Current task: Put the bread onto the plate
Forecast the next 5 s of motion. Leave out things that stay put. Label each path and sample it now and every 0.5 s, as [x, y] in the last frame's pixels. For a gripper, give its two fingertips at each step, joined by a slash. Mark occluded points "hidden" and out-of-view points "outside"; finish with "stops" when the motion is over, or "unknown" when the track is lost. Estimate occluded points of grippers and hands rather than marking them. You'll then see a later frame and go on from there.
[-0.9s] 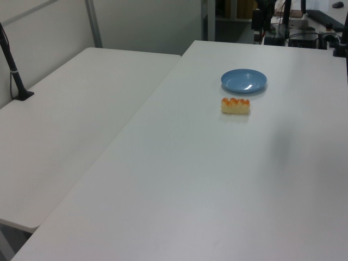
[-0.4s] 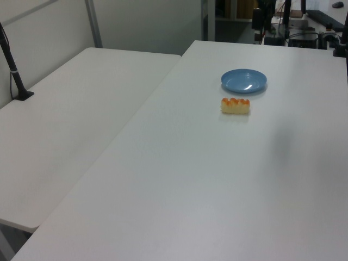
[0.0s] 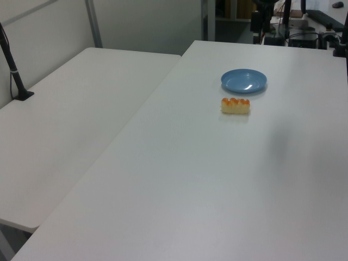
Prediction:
golden bread: [235, 106] [235, 106] [235, 106] [235, 106] [235, 104] [239, 87] [242, 77] stops
gripper: [265, 33]/[257, 43] [246, 59]/[238, 70] [237, 90]/[234, 103] [237, 96]/[234, 109] [237, 104]/[235, 111] [237, 82]/[234, 88] [245, 70]/[243, 76] [245, 75]/[243, 82] [238, 68]/[234, 80] [231, 51]/[221, 63] [254, 35]/[244, 47]

